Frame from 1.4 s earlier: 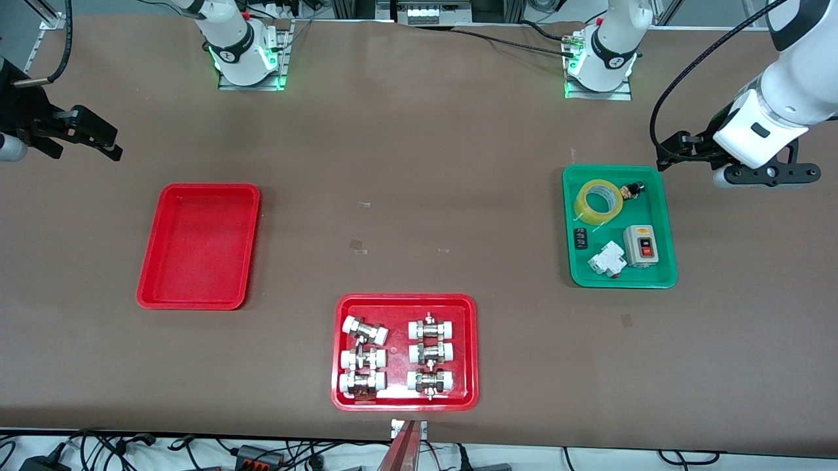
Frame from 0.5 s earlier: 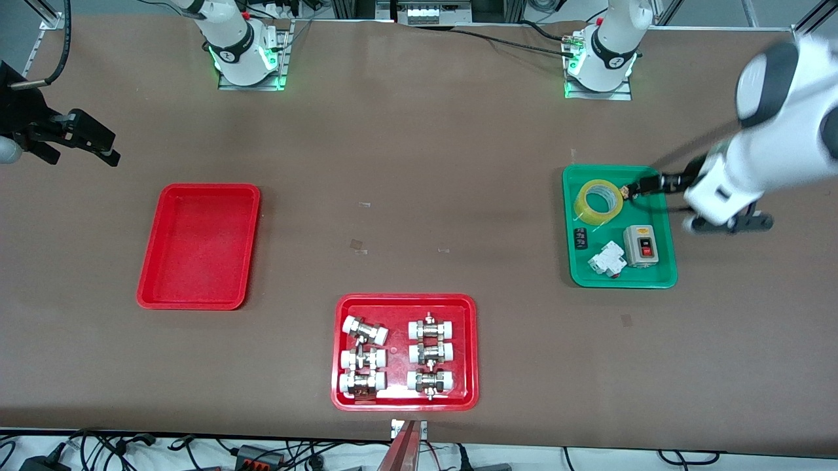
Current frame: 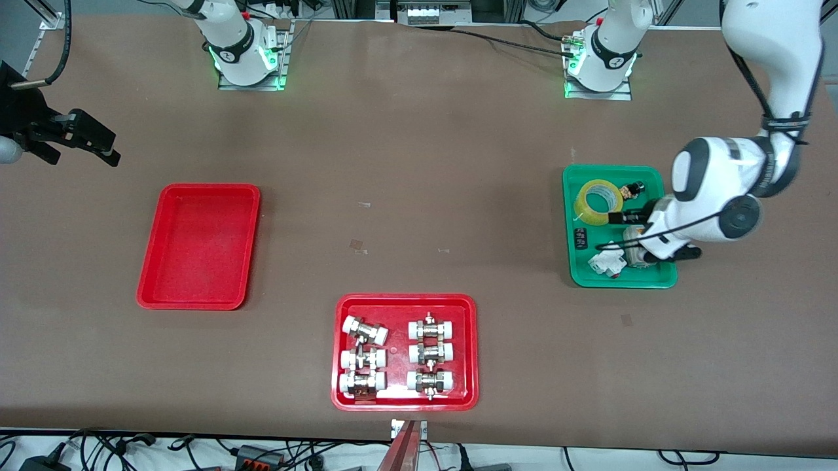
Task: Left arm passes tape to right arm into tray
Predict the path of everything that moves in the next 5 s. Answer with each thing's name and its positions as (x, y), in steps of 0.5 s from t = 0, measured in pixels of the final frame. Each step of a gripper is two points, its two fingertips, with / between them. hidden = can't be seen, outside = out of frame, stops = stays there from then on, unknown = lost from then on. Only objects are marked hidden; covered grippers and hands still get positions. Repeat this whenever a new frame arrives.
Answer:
yellow tape roll: (598, 201) (598, 201) (598, 201) (596, 200) (607, 199) (609, 200) (570, 197) (481, 219) (392, 246) (362, 262) (358, 266)
robot's left gripper: (612, 217)/(647, 213) (599, 197)/(631, 194) (601, 196)/(622, 194) (607, 195)/(615, 195) (616, 194)/(624, 194) (636, 197)/(645, 197) (596, 194)/(607, 197) (496, 219)/(504, 221) (399, 236)/(406, 234) (371, 249)/(377, 245) (368, 250)/(372, 244)
robot's right gripper: (59, 159)/(115, 162) (59, 159)/(115, 162) (59, 159)/(115, 162) (59, 159)/(115, 162) (60, 160)/(115, 162) (60, 160)/(116, 162) (89, 162)/(142, 163) (147, 166)/(190, 162) (223, 197)/(253, 185) (286, 232)/(315, 217) (299, 260)/(326, 243)

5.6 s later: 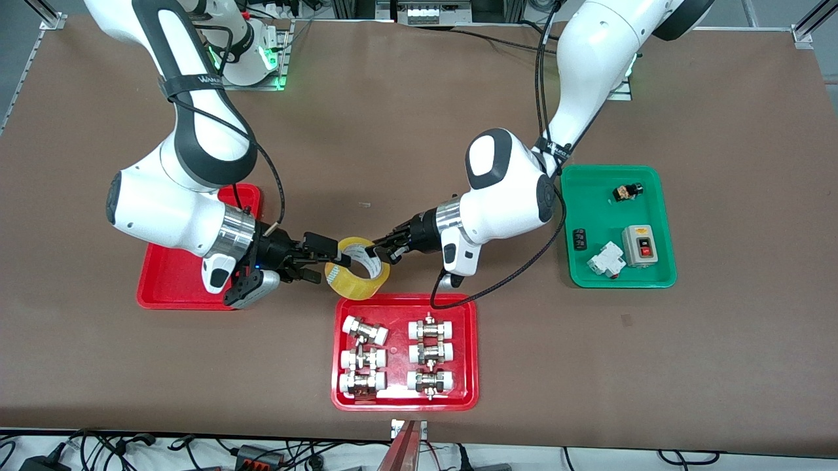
yellow tape roll: (356, 268) (356, 268) (355, 270) (355, 274) (290, 258) (242, 245) (220, 237) (212, 239) stops
robot's left gripper: (367, 252)/(371, 247) (367, 254)/(371, 248) (366, 255)/(372, 248) (401, 288)/(419, 268) (549, 265)/(575, 243) (649, 208)/(697, 199) (639, 202)/(686, 195) (653, 196)/(702, 188) (646, 189)/(695, 187) (658, 184)/(707, 182) (659, 184)/(708, 182)
robot's right gripper: (321, 279)/(349, 264) (333, 280)/(351, 270) (333, 280)/(350, 270) (333, 282)/(350, 272) (277, 265)/(291, 258) (215, 246)/(224, 239) (201, 239)/(208, 232) (190, 246)/(206, 231) (161, 256)/(189, 234) (106, 207)/(152, 197) (87, 155)/(140, 150)

